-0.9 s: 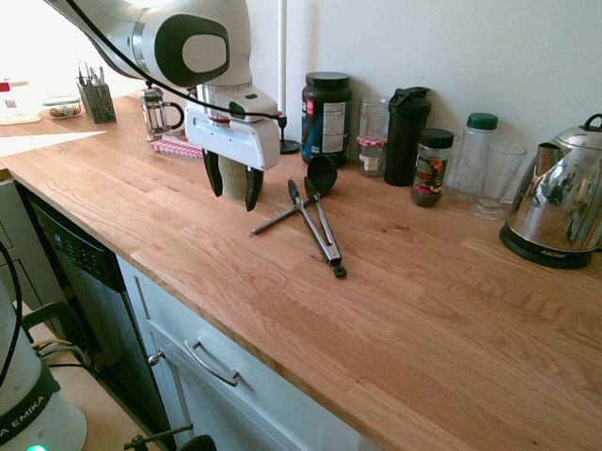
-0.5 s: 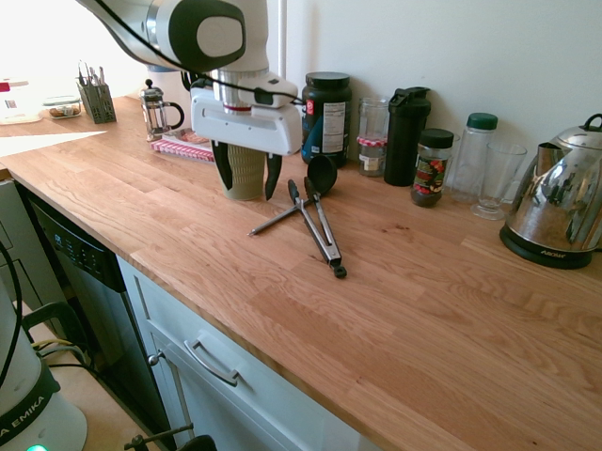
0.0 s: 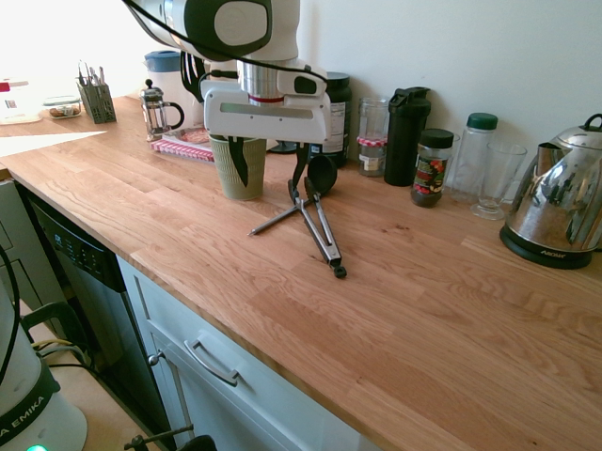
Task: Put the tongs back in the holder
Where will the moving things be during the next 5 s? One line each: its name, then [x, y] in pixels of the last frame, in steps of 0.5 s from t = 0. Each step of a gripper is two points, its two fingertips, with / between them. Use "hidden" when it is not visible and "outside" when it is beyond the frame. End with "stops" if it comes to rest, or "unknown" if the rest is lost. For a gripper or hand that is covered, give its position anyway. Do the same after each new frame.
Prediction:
metal tongs with black tips: [318, 226] [318, 226] [315, 225] [315, 225] [316, 225] [318, 224] [324, 205] [333, 158] [343, 110] [308, 76] [257, 47]
black ladle with gray handle: [302, 195] [302, 195] [302, 195] [302, 195] [302, 195] [307, 197] [315, 198] [320, 197] [326, 196] stops
gripper: [293, 186]/[249, 182] [298, 193]/[254, 191] [302, 205]/[262, 206] [303, 205]/[264, 206] [308, 207]/[276, 208] [309, 205]/[291, 206] [311, 206]/[309, 206] [322, 188]/[322, 188] [333, 93]/[333, 93] [301, 20]/[301, 20] outside

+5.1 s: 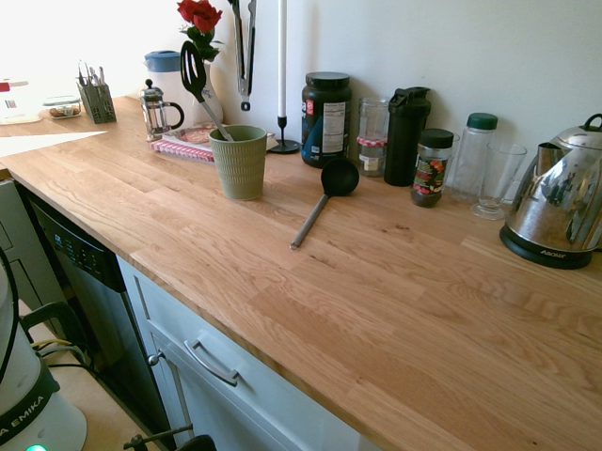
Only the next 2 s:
metal tongs with black tips: [244, 39] [254, 80] [252, 116] [249, 119] [238, 112]
gripper: [235, 4]/[235, 4] [244, 52]/[244, 52] [241, 89]/[241, 89] [238, 94]/[238, 94] [231, 74]/[226, 74]

